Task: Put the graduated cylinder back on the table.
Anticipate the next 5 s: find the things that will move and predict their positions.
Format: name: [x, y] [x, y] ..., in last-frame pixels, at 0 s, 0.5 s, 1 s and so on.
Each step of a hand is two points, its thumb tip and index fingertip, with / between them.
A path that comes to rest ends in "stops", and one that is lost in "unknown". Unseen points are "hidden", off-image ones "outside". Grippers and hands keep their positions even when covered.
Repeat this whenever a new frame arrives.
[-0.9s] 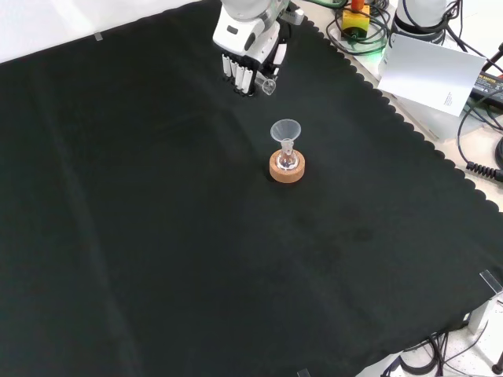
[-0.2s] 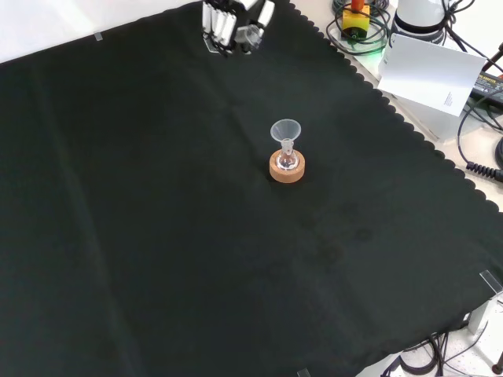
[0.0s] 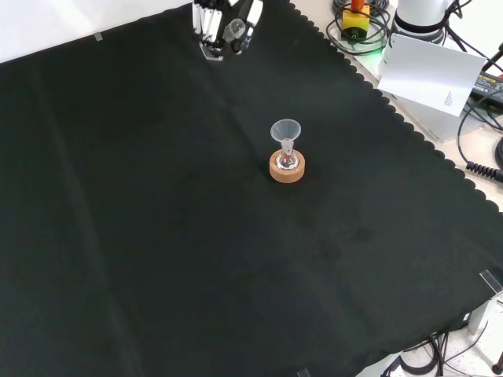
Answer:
clear graduated cylinder: [224, 40] [231, 95] [216, 101] [207, 116] [199, 129] [196, 135] stops
white five-fingered robot hand: [237, 51]/[219, 52] [243, 102]/[222, 102] [227, 108]/[207, 108] [217, 122]/[200, 122] [208, 135]/[192, 135] [204, 141]/[188, 140] [203, 142]/[187, 141] [204, 142]/[188, 142] [204, 137]/[184, 139] [201, 122]/[174, 121] [199, 106]/[164, 103]

